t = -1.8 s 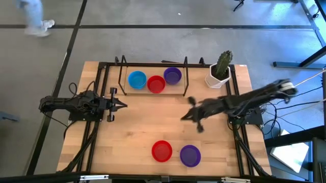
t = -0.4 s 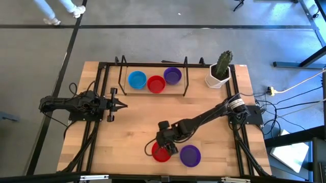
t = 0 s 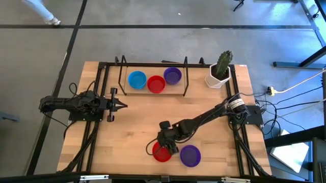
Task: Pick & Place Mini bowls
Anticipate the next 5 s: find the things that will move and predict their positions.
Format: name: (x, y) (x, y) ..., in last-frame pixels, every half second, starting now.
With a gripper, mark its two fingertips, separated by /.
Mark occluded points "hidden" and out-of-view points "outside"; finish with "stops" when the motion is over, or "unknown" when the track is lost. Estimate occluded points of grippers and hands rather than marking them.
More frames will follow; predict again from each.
red mini bowl: (162, 151) (165, 148) (170, 130) (193, 115) (204, 112) (205, 112) (189, 103) (171, 91) (164, 86) (157, 81) (156, 81)
robot's right gripper: (162, 146)/(160, 139) (160, 140)/(160, 139) (162, 121)/(162, 121) (197, 100)/(197, 100) (206, 102)/(206, 102) (206, 102)/(206, 102) (197, 96)/(197, 96) (167, 75)/(167, 74) (156, 70)/(156, 70) stops

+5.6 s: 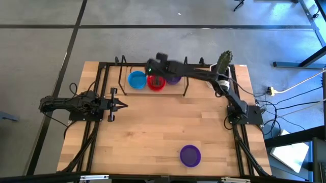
purple mini bowl: (190, 156) (190, 156) (190, 156) (190, 156) (190, 156) (190, 156) (190, 156) (190, 151) (189, 143) (189, 136) (202, 124)
robot's right gripper: (156, 65)/(156, 65) (157, 67)/(158, 67) (149, 66)/(149, 66) (193, 72)/(193, 72) (192, 126)/(192, 126) (192, 147)/(191, 144) (187, 152)/(184, 142) (187, 150)/(184, 141) (186, 146)/(186, 146) (182, 127)/(182, 127) (201, 111)/(201, 111)

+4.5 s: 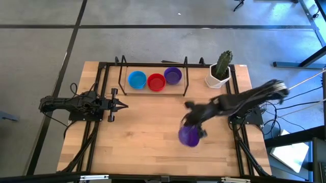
purple mini bowl: (189, 136) (202, 124) (206, 119) (204, 119) (190, 109) (173, 79) (173, 71) (173, 74) (173, 76) stops
robot's right gripper: (182, 127)/(182, 127) (201, 111)/(201, 111) (203, 112)/(203, 112) (201, 114)/(201, 114) (194, 102)/(194, 102) (170, 63)/(170, 63) (175, 60)/(175, 60) (174, 67)/(175, 66) (174, 67)/(174, 67) (173, 67)/(173, 65) (171, 63)/(174, 56)

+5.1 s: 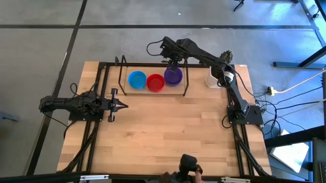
robot's right gripper: (172, 61)/(174, 55) (173, 62)/(173, 62) (173, 64)/(173, 63) (159, 60)/(159, 60) (190, 87)/(190, 87) (201, 100)/(201, 100) (204, 106)/(204, 106) (202, 107)/(202, 107) (202, 104)/(202, 104) (209, 103)/(209, 103) (208, 106)/(208, 106)

